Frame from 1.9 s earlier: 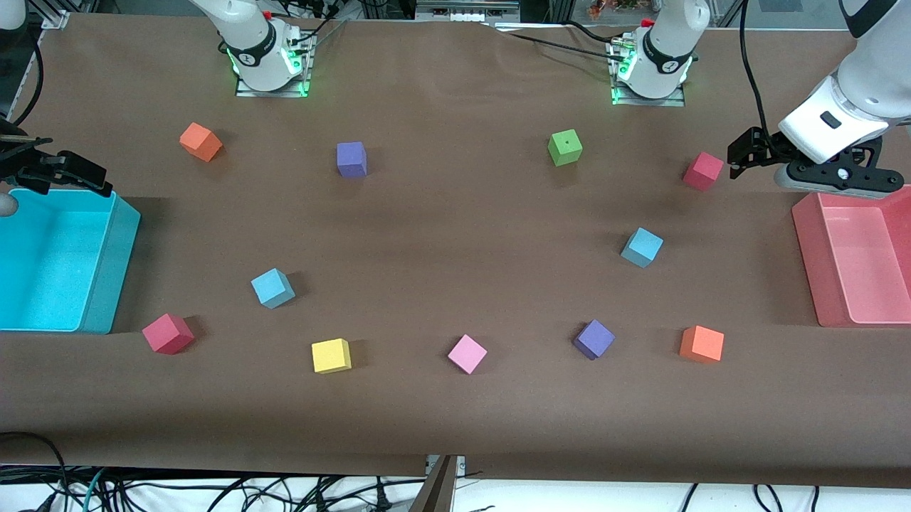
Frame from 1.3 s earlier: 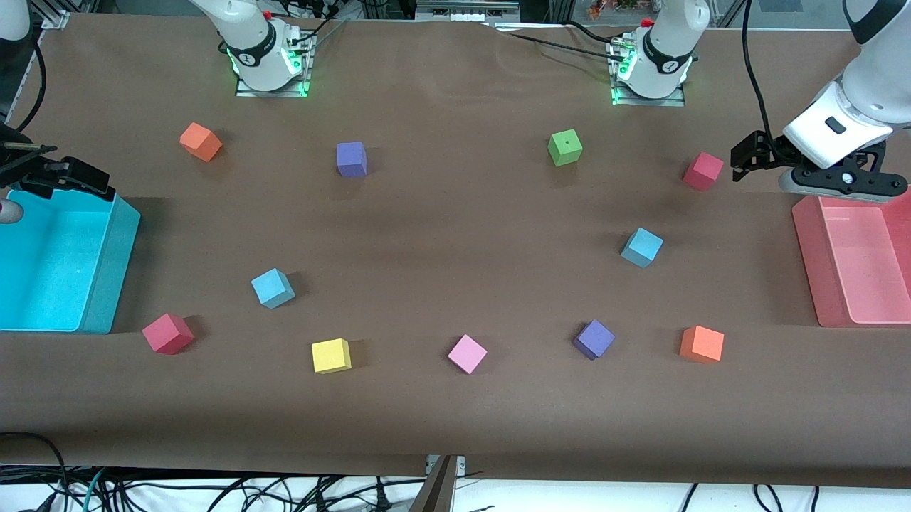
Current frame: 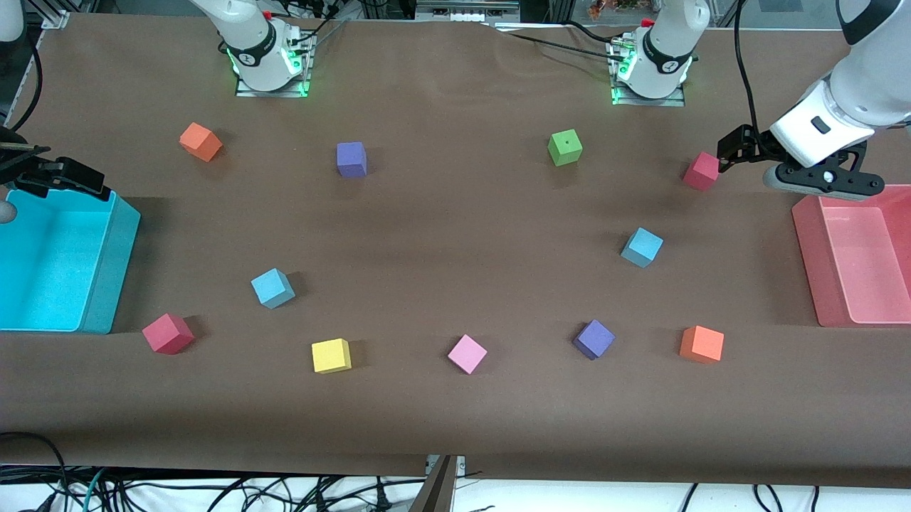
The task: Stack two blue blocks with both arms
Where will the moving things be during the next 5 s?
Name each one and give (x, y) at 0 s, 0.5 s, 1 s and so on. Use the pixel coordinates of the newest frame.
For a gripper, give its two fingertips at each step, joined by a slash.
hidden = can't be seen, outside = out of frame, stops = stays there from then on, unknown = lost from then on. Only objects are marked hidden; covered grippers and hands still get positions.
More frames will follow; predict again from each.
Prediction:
light blue block: (273, 287) (273, 287) (273, 287) (273, 287) (273, 287) (273, 287) (273, 287) (273, 287) (273, 287) (280, 291) (332, 280)
robot's left gripper: (722, 168)/(777, 176) (720, 173)/(775, 181) (723, 170)/(779, 178) (719, 173)/(774, 182) (714, 176)/(768, 186) stops
robot's right gripper: (49, 193)/(106, 196) (49, 193)/(106, 196) (50, 193)/(107, 197) (56, 196)/(112, 199) (129, 218)/(182, 214) (203, 269)/(249, 255) (243, 293)/(281, 272) (241, 299)/(275, 276) (247, 299)/(280, 277) (260, 297)/(280, 283) (311, 285)/(334, 276)

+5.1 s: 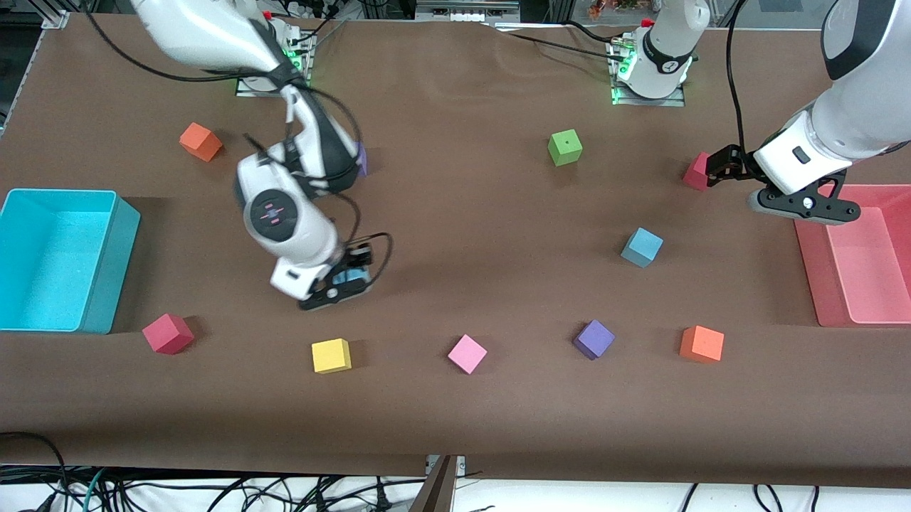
light blue block: (350, 276) hidden hidden hidden (490, 232) hidden (490, 232) stops
robot's left gripper: (711, 181)/(764, 191) (711, 182)/(764, 192) (709, 184)/(763, 193) (709, 184)/(762, 193) (709, 186)/(761, 195) (702, 193)/(752, 202) (670, 212)/(716, 222) (645, 220)/(688, 232) (634, 225)/(671, 244) (627, 222)/(661, 242) (624, 226)/(656, 248)
robot's right gripper: (334, 277)/(357, 270) (425, 241)/(449, 239) (458, 235)/(481, 235) (474, 228)/(496, 228) (468, 230)/(505, 230) (438, 259)/(478, 247) (401, 290)/(434, 262) (402, 305)/(423, 270) (414, 303)/(429, 268) (433, 287)/(443, 251) (444, 275)/(450, 238)

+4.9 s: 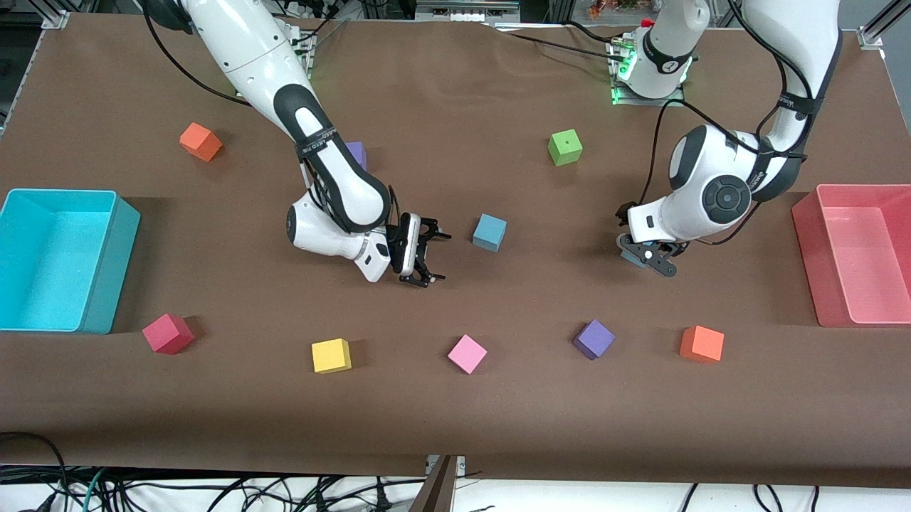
robot's left gripper: (623, 224)/(655, 246) (627, 227)/(658, 249) (628, 232)/(659, 253) (630, 234)/(660, 252) (635, 238)/(653, 250) (616, 226)/(636, 237) (563, 213)/(585, 220) (501, 214)/(523, 217) (475, 218)/(496, 220) stops
robot's right gripper: (443, 276)/(448, 239) (457, 269)/(463, 232) (463, 263)/(467, 227) (461, 259)/(464, 223) (465, 254)/(467, 218) stops

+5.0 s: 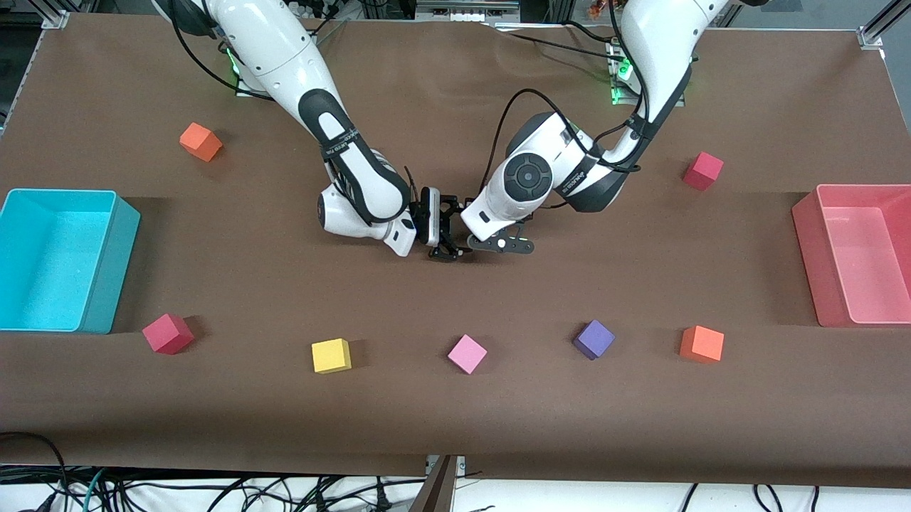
robot's left gripper: (480, 215)/(502, 217) (473, 212)/(505, 216) (476, 208)/(516, 212) (525, 185)/(570, 188) (622, 194)/(670, 202) (718, 197)/(771, 202) (718, 187)/(771, 191) (720, 180)/(774, 183) (731, 157)/(788, 160) stops
robot's right gripper: (470, 249)/(470, 214) (470, 249)/(470, 214) (469, 251)/(469, 215) (444, 272)/(446, 236) (385, 313)/(391, 274) (315, 353)/(328, 312) (247, 380)/(277, 342) (257, 360)/(296, 332) (148, 314)/(193, 289) (58, 251)/(115, 225) (30, 211)/(91, 206)

